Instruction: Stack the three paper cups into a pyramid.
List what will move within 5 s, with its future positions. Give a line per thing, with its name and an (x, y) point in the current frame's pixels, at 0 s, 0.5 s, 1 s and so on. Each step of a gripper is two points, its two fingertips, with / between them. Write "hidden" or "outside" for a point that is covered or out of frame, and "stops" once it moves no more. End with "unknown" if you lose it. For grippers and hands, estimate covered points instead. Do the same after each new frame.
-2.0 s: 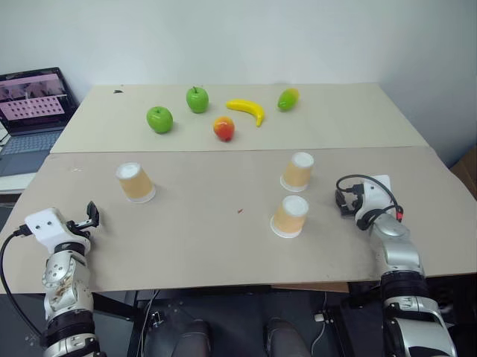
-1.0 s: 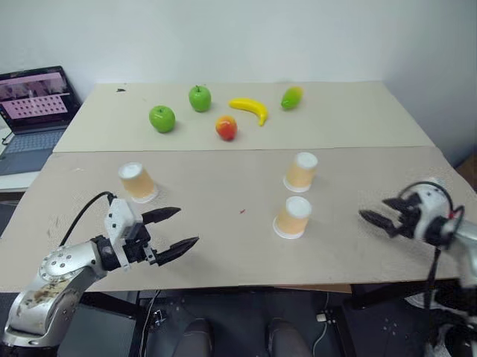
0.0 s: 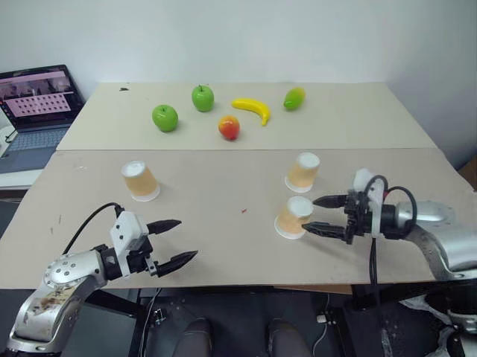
tan paper cup: (294, 218) (293, 215) (282, 202) (234, 182) (201, 194) (203, 190) (209, 186) (216, 190) stops
tan paper cup: (303, 173) (303, 173) (301, 172) (296, 172) hidden (292, 169) (294, 169) (296, 170) (294, 167) (289, 165) (286, 162)
tan paper cup: (141, 181) (141, 181) (139, 181) (133, 183) (131, 183) (128, 184) (130, 184) stops
right gripper: (301, 226)/(312, 202) (293, 218)/(304, 197) (278, 201)/(291, 181) (228, 180)/(240, 158) (192, 192)/(201, 171) (192, 190)/(202, 170) (203, 184)/(213, 160) (267, 178)/(285, 164) (292, 174)/(315, 159) (294, 167)/(320, 153) (285, 157)/(310, 143)

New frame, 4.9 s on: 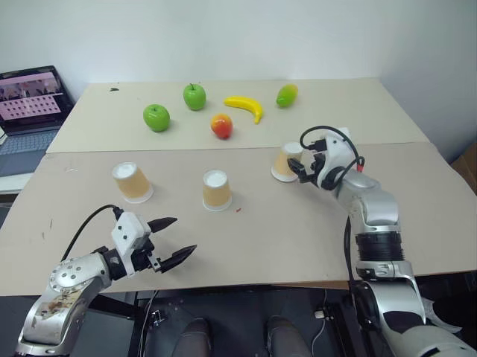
tan paper cup: (216, 190) (216, 190) (215, 190) (215, 190) (212, 191) (205, 191) (197, 191) (197, 191) (200, 191) stops
tan paper cup: (287, 162) (283, 161) (282, 161) (281, 158) (247, 187) (240, 187) (233, 188) stops
left gripper: (177, 219)/(197, 245) (174, 217)/(195, 243) (173, 219)/(193, 244) (174, 218)/(195, 244) (177, 215)/(197, 242) (174, 216)/(195, 242) (171, 217)/(192, 242) (171, 216)/(192, 242) (126, 201)/(158, 211) (99, 205)/(136, 202) (105, 187)/(139, 186)
right gripper: (288, 158)/(314, 144) (272, 153)/(295, 138) (271, 147)/(289, 135) (272, 144)/(293, 133) (236, 181)/(249, 163) (228, 183)/(240, 164) (219, 184)/(232, 166) (214, 185)/(228, 162) (224, 167)/(241, 143) (247, 174)/(261, 149) (249, 214)/(259, 182)

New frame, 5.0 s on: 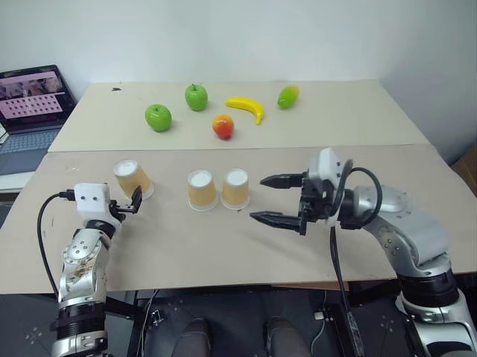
tan paper cup: (134, 180) (135, 179) (135, 179) (135, 180) (181, 124) (208, 120) (215, 148) (217, 156) (217, 159) (216, 162) (214, 162)
left gripper: (105, 187)/(139, 186) (109, 176)/(142, 178) (114, 160)/(147, 164) (117, 163)/(144, 165) (164, 94)/(188, 102) (199, 87)/(217, 102) (213, 121)/(227, 141) (218, 130)/(231, 152) (218, 131)/(230, 156) (213, 106)/(223, 125) (165, 65)/(183, 72)
right gripper: (249, 214)/(259, 182) (246, 223)/(253, 189) (248, 216)/(258, 184) (248, 213)/(259, 181) (249, 206)/(261, 176) (252, 204)/(267, 176) (254, 202)/(271, 175) stops

